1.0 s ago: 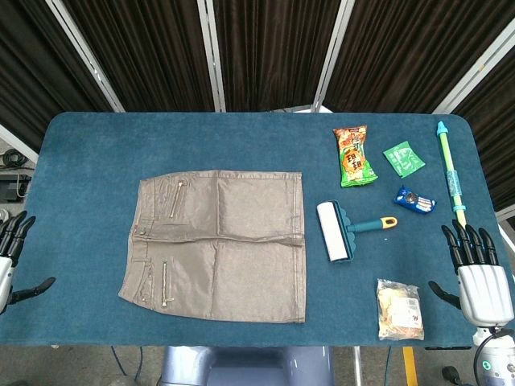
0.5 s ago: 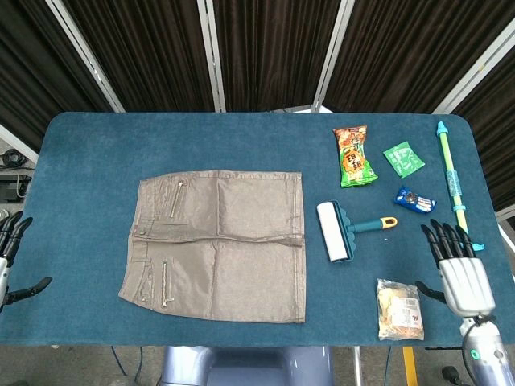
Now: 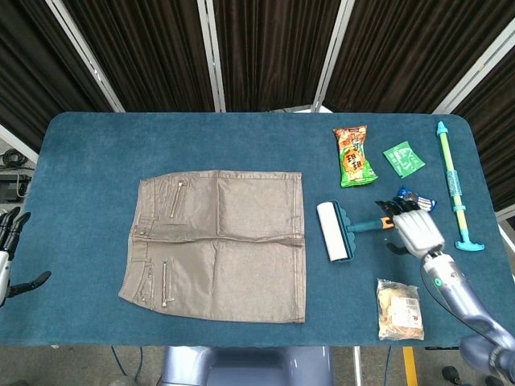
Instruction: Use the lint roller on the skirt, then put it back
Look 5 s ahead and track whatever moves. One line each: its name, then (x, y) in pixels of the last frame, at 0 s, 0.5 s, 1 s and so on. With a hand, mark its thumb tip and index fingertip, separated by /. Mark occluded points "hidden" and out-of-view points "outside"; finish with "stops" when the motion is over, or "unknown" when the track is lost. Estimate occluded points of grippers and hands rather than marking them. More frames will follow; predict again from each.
teal lint roller: (348, 229) (348, 229) (348, 229) (343, 225) (317, 219) (258, 244) (226, 279) (251, 256) (288, 229) (261, 258) (251, 270)
right robot hand: (388, 244)/(377, 202) (362, 235)/(347, 206) (360, 232)/(348, 214) (360, 230)/(349, 213) (335, 223)/(323, 207) (270, 233)/(260, 228) (231, 240)/(223, 261) (254, 224)/(248, 240) (292, 199)/(286, 216) (261, 228)/(256, 245) (249, 238)/(245, 256)

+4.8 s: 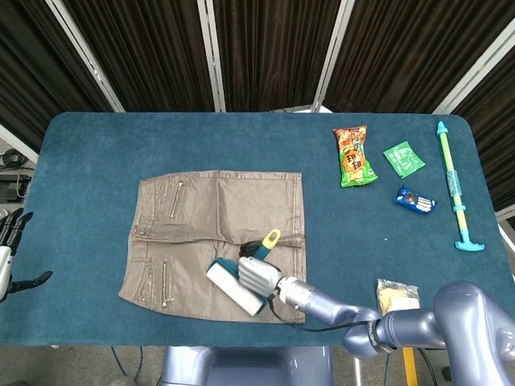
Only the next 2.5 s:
teal lint roller: (244, 278) (261, 257) (317, 233) (350, 219) stops
left robot hand: (51, 272)/(32, 213) (51, 273)/(32, 213) (56, 274)/(38, 214) (58, 275)/(40, 215) (58, 278)/(40, 216) (59, 280)/(41, 218)
right robot hand: (242, 246)/(238, 264) (260, 227)/(254, 244) (327, 204)/(315, 220) (367, 195)/(350, 201) (376, 218)/(358, 193) (390, 244)/(373, 193)

